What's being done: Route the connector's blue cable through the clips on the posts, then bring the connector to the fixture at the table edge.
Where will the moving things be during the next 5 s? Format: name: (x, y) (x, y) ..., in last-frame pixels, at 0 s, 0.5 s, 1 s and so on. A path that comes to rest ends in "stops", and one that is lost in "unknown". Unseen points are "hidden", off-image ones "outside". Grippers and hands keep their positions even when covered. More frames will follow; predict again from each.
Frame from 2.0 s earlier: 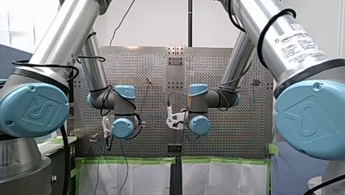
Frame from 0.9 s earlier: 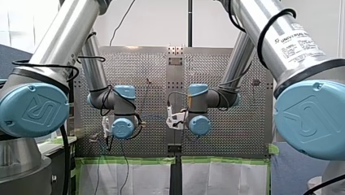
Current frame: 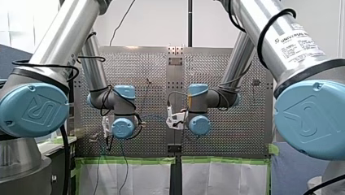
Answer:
blue cable with connector: (123, 153) (123, 153) (123, 153) (123, 153) (123, 153) (123, 153) (123, 153) (123, 153) (122, 154) (117, 159) (112, 165)
robot's left gripper: (135, 119) (135, 119) (135, 119) (135, 119) (135, 119) (135, 119) (135, 119) (136, 119) (136, 119) (130, 131) (126, 140)
robot's right gripper: (185, 115) (185, 115) (185, 115) (185, 115) (185, 115) (185, 115) (185, 115) (185, 115) (185, 115) (189, 131) (190, 137)

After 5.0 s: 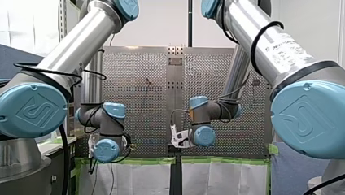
blue cable with connector: (112, 165) (123, 157) (128, 148) (128, 137) (126, 134) (125, 130) stops
robot's left gripper: (126, 140) (134, 126) (133, 113) (135, 97) (137, 78) (136, 74) (135, 84) (135, 82) (134, 81) (135, 85) (134, 81)
robot's right gripper: (190, 137) (186, 120) (187, 101) (191, 89) (194, 85) (193, 83) (191, 81) (190, 83) (190, 82) (190, 82) (193, 80)

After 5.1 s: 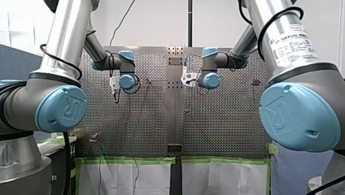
blue cable with connector: (126, 128) (124, 128) (126, 128) (130, 128) (133, 128) (137, 128) (138, 128) (138, 128) (138, 128) (137, 127) (137, 125)
robot's left gripper: (134, 81) (133, 83) (135, 84) (136, 88) (140, 85) (140, 85) (141, 81) (143, 81) (143, 81) (144, 81) (151, 73)

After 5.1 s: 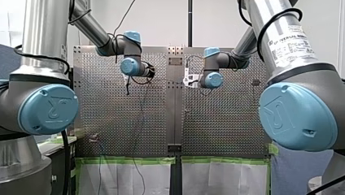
robot's left gripper: (153, 72) (163, 77) (166, 80) (162, 80) (156, 79) (159, 81) (157, 80) (157, 80) (157, 79) (157, 81) (160, 85)

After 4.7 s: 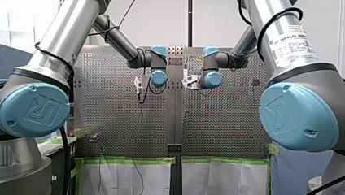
blue cable with connector: (139, 128) (136, 130) (135, 132) (136, 133) (137, 135) stops
robot's left gripper: (158, 83) (164, 90) (166, 99) (167, 104) (170, 109) (170, 113) (171, 113) (173, 111) (175, 114) (176, 112) (178, 111)
robot's right gripper: (194, 85) (197, 92) (200, 98) (204, 102) (207, 105) (210, 108) (212, 109) (214, 112) (217, 110) (221, 110) (222, 109)

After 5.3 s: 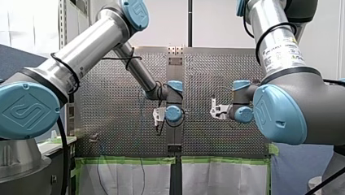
robot's left gripper: (178, 113) (179, 114) (177, 112) (176, 113) (175, 111) (176, 112) (179, 114) (182, 107) (178, 106) (180, 108) (184, 110)

